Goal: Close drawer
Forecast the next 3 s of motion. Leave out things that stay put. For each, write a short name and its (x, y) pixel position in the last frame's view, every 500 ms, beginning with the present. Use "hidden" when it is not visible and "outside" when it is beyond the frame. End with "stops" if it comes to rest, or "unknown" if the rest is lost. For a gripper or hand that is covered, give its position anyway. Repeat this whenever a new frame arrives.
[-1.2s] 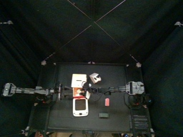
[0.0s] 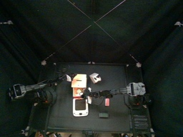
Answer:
red drawer: (79, 92) (79, 92) (79, 92) (79, 90) (79, 87) (79, 84) (79, 84)
robot's left gripper: (76, 74) (79, 72) stops
robot's right gripper: (82, 97) (81, 98) (81, 98) (80, 96) (80, 90) (79, 87) (79, 86)

